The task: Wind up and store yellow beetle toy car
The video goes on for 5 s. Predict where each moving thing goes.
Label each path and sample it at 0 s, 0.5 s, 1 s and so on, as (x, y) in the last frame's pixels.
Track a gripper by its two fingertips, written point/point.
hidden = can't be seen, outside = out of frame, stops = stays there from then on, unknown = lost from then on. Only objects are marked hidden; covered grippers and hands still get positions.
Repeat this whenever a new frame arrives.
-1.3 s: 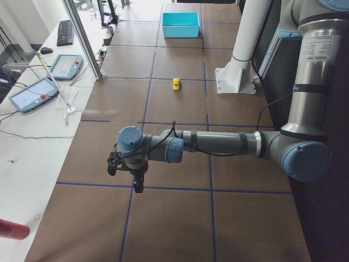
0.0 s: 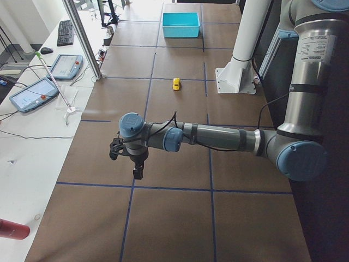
robot's left gripper: (141, 177)/(144, 159) (145, 151)/(151, 136) (145, 123)/(155, 112) (151, 96)/(163, 88) (159, 77)/(171, 72) (158, 64)/(169, 59) (160, 62)/(172, 59) (166, 68)/(178, 67) (168, 74)/(179, 74) (169, 76)/(181, 78) (171, 78)/(183, 80)

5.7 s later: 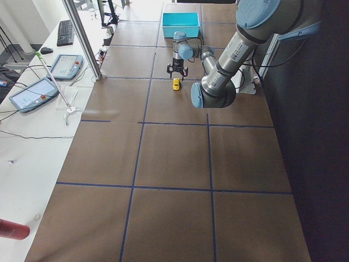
yellow beetle toy car: (176, 84) (176, 84) (176, 84) (176, 83) (175, 79) (175, 75) (175, 74) (174, 76) (173, 77) stops
robot's left gripper: (171, 78)/(182, 80) (170, 80)/(181, 82) (170, 81)/(181, 83) (172, 81)/(178, 82) (171, 75)/(178, 76) (171, 71)/(178, 72) (171, 74)/(177, 75) (170, 76)/(177, 77) stops

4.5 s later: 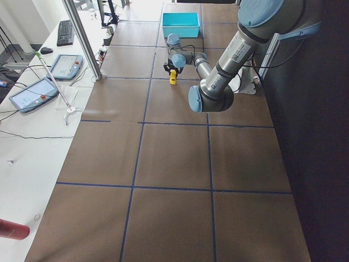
yellow beetle toy car: (173, 77) (172, 79) (172, 81) (171, 83) (170, 85) (170, 87) hidden hidden hidden (174, 41) (174, 41)
robot's left gripper: (170, 75)/(176, 76) (170, 76)/(176, 77) (169, 78)/(175, 80) (168, 81)/(174, 83) (167, 83)/(174, 85) (167, 85)/(173, 86) (166, 86)/(174, 87) (163, 84)/(175, 86) (162, 84)/(174, 86) (153, 84)/(166, 85) (142, 89)/(156, 89)

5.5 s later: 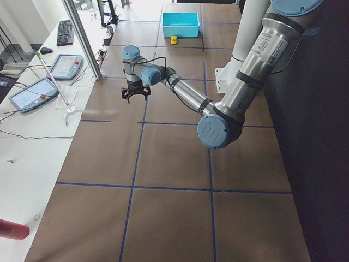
robot's left gripper: (131, 102)/(146, 100) (124, 118)/(140, 112) (125, 127)/(140, 118) (129, 146)/(142, 133) (137, 169)/(146, 151) (146, 195)/(149, 174) (145, 196)/(145, 175) (142, 195)/(142, 174) stops
robot's right gripper: outside outside outside (173, 2)/outside (174, 12)/(165, 10) (176, 24)/(166, 23) (178, 32)/(167, 31) (179, 37)/(169, 37) (179, 38)/(170, 38) (178, 39)/(170, 39) (176, 40)/(172, 40)

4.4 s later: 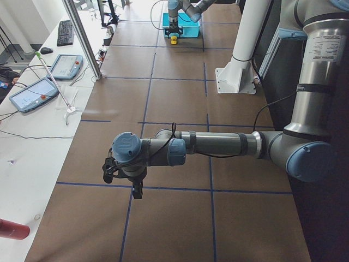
yellow beetle toy car: (174, 40) (174, 38) (174, 35) (177, 27) (182, 17) (181, 19) (181, 22) (181, 24) stops
robot's right gripper: (179, 38)/(169, 39) (176, 40)/(172, 40) (176, 38)/(171, 38) (179, 27)/(175, 27) (184, 16)/(179, 17) (182, 20)/(178, 21) (181, 24)/(177, 24) (182, 26)/(178, 26) (183, 27)/(178, 27) (183, 27)/(178, 27) (186, 20)/(177, 20)

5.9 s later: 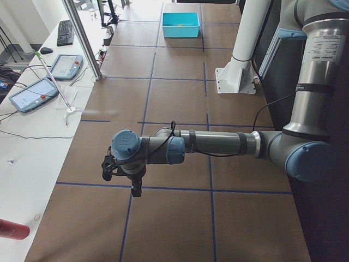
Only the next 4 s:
robot's right gripper: (186, 1)/outside outside outside outside outside stops

